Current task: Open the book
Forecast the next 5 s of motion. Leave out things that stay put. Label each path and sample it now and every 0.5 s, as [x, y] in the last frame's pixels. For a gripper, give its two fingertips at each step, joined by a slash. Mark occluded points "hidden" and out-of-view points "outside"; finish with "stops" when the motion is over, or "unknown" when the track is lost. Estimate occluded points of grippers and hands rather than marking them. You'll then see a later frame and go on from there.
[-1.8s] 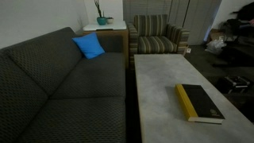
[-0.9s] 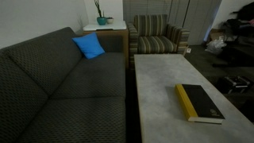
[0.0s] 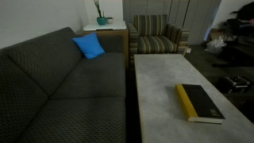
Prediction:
gripper: outside outside outside outside outside outside outside outside/[252, 74] [242, 83]/[234, 85] [241, 85]/[232, 87] [233, 88]/[224, 90]

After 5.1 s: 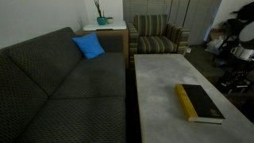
gripper: [232, 87]/[223, 90] [231, 87]/[221, 90] [230, 89]/[218, 92] [224, 87]/[212, 89] [219, 87]/[210, 88] [211, 89]/[209, 89] [208, 92]/[208, 92] [207, 93]/[206, 93] [204, 93]/[204, 93] [203, 93]/[203, 93] [204, 96]/[204, 96]

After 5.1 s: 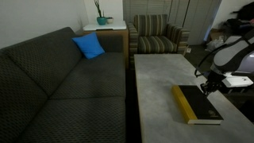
gripper: [204, 97]/[204, 97] [203, 98]/[203, 98] [202, 98]/[202, 98] [203, 101]/[202, 101] [203, 102]/[203, 102] [203, 102]/[203, 102] [205, 99]/[204, 99] [209, 102]/[209, 102] [215, 99]/[214, 99] [220, 98]/[217, 98] [218, 98]/[218, 98]

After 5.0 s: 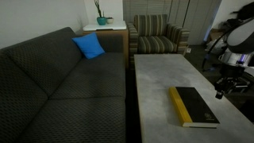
gripper: [218, 98]/[218, 98] [221, 108]/[221, 108] [218, 115]/[218, 115] [215, 115]/[215, 115] [214, 113]/[214, 113] [212, 112]/[211, 112] [209, 108]/[209, 108] [209, 107]/[209, 107] [208, 102]/[208, 102] [206, 98]/[206, 98] [203, 97]/[203, 97]

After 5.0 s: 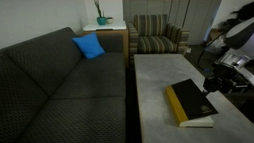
black book with yellow spine: [190, 104] [190, 103] [189, 102] [187, 101] [186, 101] [185, 102] [184, 103] [181, 104] [179, 105] stops
gripper: [203, 97]/[203, 97] [202, 93]/[201, 93] [199, 89]/[199, 89] [194, 90]/[194, 90] [190, 90]/[190, 90] [182, 91]/[182, 90] [175, 95]/[175, 95] [169, 100]/[169, 100] [169, 95]/[169, 95] [179, 86]/[179, 86] [190, 83]/[189, 84]

